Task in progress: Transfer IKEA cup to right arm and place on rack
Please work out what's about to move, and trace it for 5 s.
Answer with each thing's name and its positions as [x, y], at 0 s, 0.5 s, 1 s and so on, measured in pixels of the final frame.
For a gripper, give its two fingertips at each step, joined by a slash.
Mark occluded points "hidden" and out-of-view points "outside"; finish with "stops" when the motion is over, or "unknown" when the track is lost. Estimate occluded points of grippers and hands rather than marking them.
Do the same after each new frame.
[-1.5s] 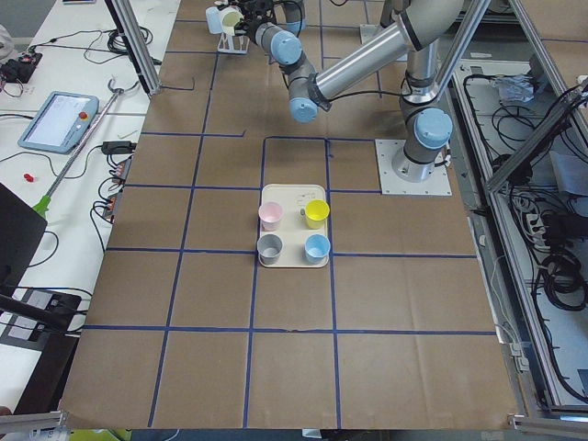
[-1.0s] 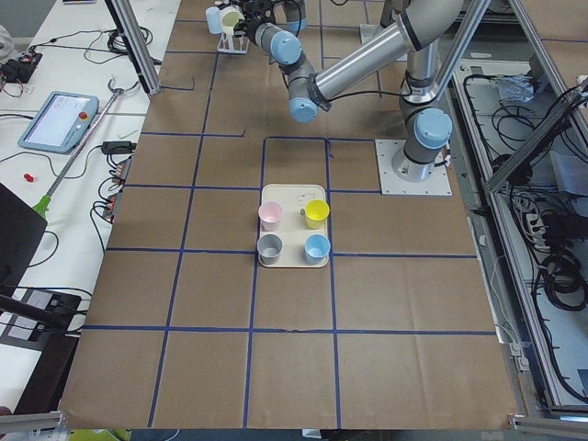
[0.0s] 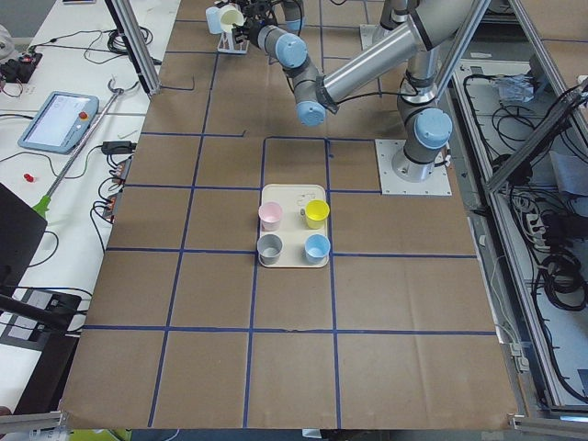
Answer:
cream white cup: [230, 17] [222, 6] hidden hidden hidden hidden hidden hidden hidden hidden [221, 1]
robot's left gripper: [235, 27]/[248, 22] [228, 44]/[244, 35] [217, 70]/[233, 51] [217, 92]/[223, 67] [231, 88]/[233, 66] [253, 79]/[255, 61] [259, 75]/[262, 57] [259, 79]/[261, 61] stops
robot's right gripper: [218, 8]/[224, 26] outside/[216, 11] outside outside outside outside outside outside outside outside outside

